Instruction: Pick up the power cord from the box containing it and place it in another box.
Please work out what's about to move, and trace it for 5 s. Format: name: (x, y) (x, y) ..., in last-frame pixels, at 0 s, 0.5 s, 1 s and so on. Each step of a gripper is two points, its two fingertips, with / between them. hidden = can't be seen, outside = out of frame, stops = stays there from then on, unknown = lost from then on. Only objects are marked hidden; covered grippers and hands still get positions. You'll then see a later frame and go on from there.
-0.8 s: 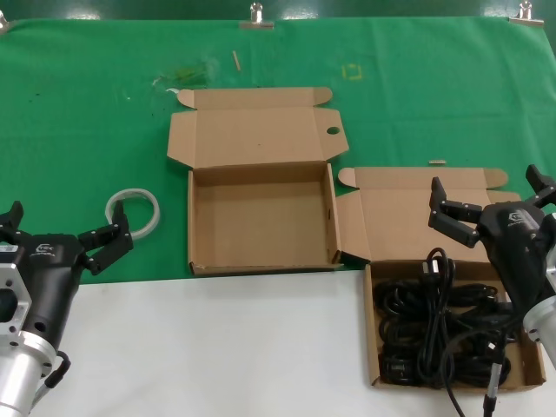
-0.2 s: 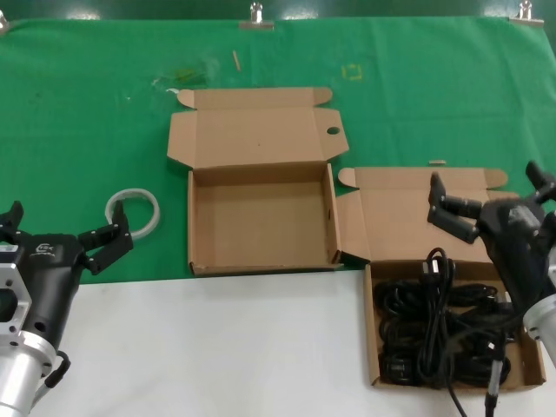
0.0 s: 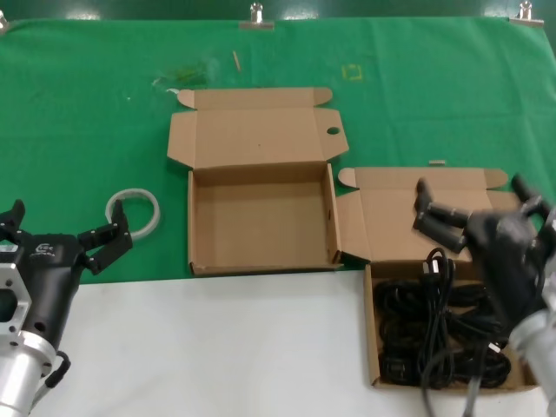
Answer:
bundled black power cord: (437, 320) (437, 320) (438, 320) (439, 320) (444, 321) (459, 320) (457, 287) (428, 240) (343, 218) (298, 211) (285, 214)
robot's left gripper: (25, 193)/(124, 198) (33, 190)/(119, 194) (53, 184)/(105, 187) (71, 182)/(89, 183) (78, 181)/(83, 182) stops
robot's right gripper: (425, 190)/(515, 186) (416, 276)/(495, 286) (409, 299)/(483, 311) (417, 298)/(482, 309) (436, 301)/(479, 308) (465, 296)/(486, 300) (473, 273)/(485, 275) (417, 201)/(429, 200) (312, 186)/(322, 182) (289, 183)/(300, 178) (293, 162)/(316, 151)

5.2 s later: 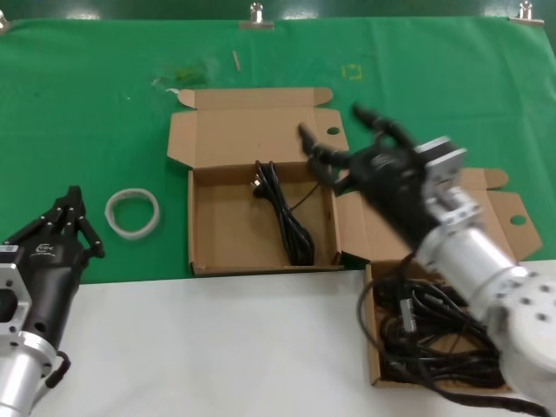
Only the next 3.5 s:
robot's left gripper: (78, 181)/(83, 182) (77, 181)/(84, 182) (70, 182)/(90, 183) (54, 184)/(104, 187) (34, 190)/(118, 193) (27, 193)/(123, 197) stops
robot's right gripper: (316, 123)/(351, 110) (352, 99)/(425, 76) (368, 118)/(456, 95) (388, 134)/(479, 114) (410, 152)/(500, 136) (431, 173)/(522, 161) (442, 185)/(534, 174) (442, 185)/(534, 174)

